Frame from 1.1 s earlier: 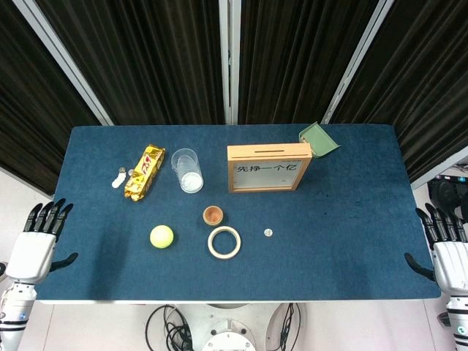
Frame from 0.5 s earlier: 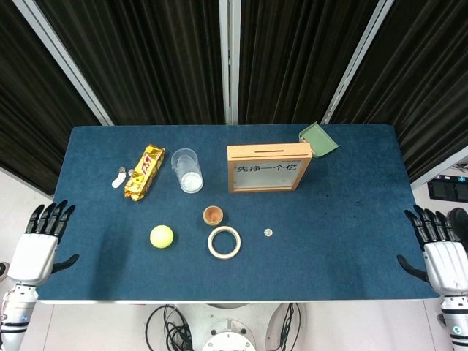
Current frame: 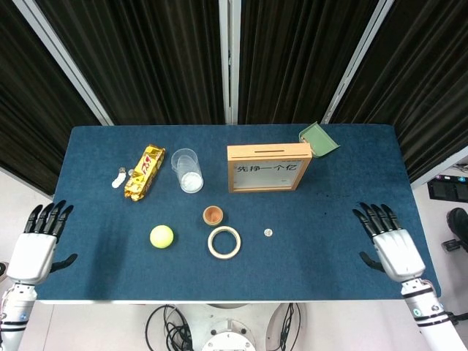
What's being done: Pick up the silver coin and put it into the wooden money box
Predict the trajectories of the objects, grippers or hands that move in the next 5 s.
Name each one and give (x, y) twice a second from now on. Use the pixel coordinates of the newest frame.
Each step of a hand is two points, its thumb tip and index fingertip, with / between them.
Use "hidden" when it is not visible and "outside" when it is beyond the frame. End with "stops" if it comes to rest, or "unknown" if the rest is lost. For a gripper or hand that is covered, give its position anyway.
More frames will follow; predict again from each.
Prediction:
left robot hand: (77, 255)/(72, 206) (73, 256)/(68, 207) (71, 257)/(65, 208) (70, 257)/(64, 208) stops
right robot hand: (361, 252)/(353, 210) (307, 243)/(290, 206) (285, 240)/(266, 208) (280, 241)/(264, 218) (278, 242)/(266, 226) (277, 241)/(267, 228) (276, 239)/(268, 229) (275, 238)/(268, 229) (273, 237)/(268, 229) stops

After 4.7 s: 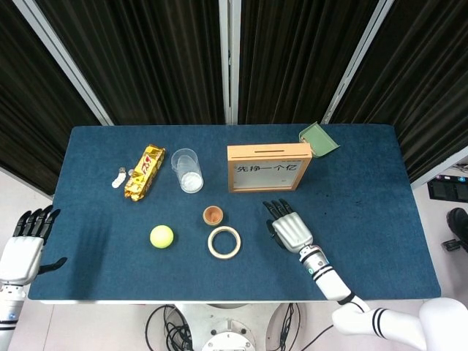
right robot hand: (272, 235)/(270, 230) (272, 235)/(269, 230) (271, 235)/(269, 230) (272, 234)/(270, 230) (283, 219)/(281, 216) (299, 179)/(296, 176) (290, 152)/(287, 148) (273, 147)/(272, 142) (269, 149)/(267, 144) (270, 150)/(268, 145) (269, 151)/(267, 135)

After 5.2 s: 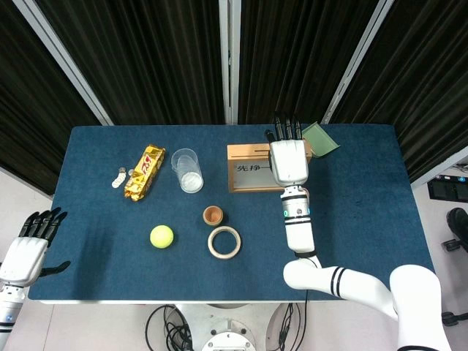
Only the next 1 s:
right robot hand: (269, 151)/(266, 132) (275, 152)/(275, 121) (352, 225)/(355, 184)

